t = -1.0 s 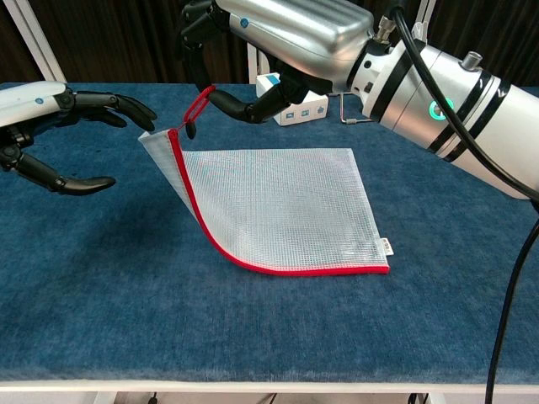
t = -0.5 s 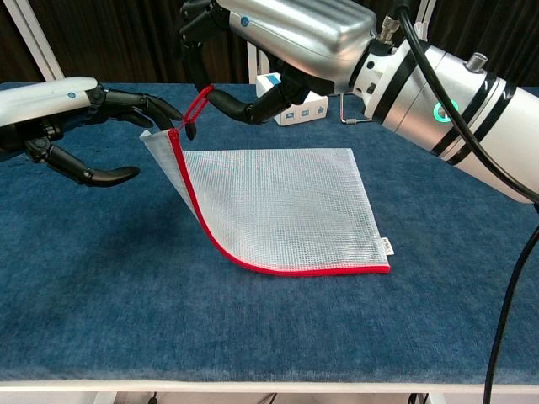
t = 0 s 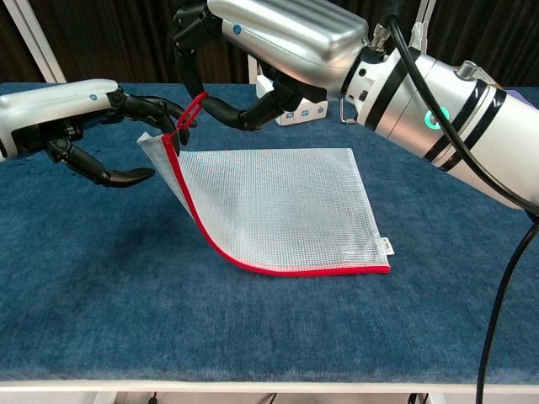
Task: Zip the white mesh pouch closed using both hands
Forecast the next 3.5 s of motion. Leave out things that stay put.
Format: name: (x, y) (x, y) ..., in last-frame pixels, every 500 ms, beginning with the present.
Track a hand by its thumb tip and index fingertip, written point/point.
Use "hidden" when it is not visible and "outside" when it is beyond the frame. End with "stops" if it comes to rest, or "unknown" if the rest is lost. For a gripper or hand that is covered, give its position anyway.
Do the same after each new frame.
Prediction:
white mesh pouch with red zipper: (269, 205) (268, 204) (248, 194) (230, 173) (209, 162) (202, 162) (208, 178) (216, 209)
left robot hand: (153, 173)/(176, 150) (151, 162)/(158, 140) (134, 141)/(137, 123) (119, 116)/(113, 108) (86, 111)/(80, 110) (71, 128)/(66, 122) (67, 153)/(70, 128) (30, 192)/(48, 116)
right robot hand: (204, 101)/(200, 96) (201, 112)/(197, 107) (196, 150)/(190, 145) (198, 168)/(191, 163) (280, 176)/(274, 170) (404, 205)/(397, 198) (443, 210)/(423, 176) (495, 171)/(443, 59)

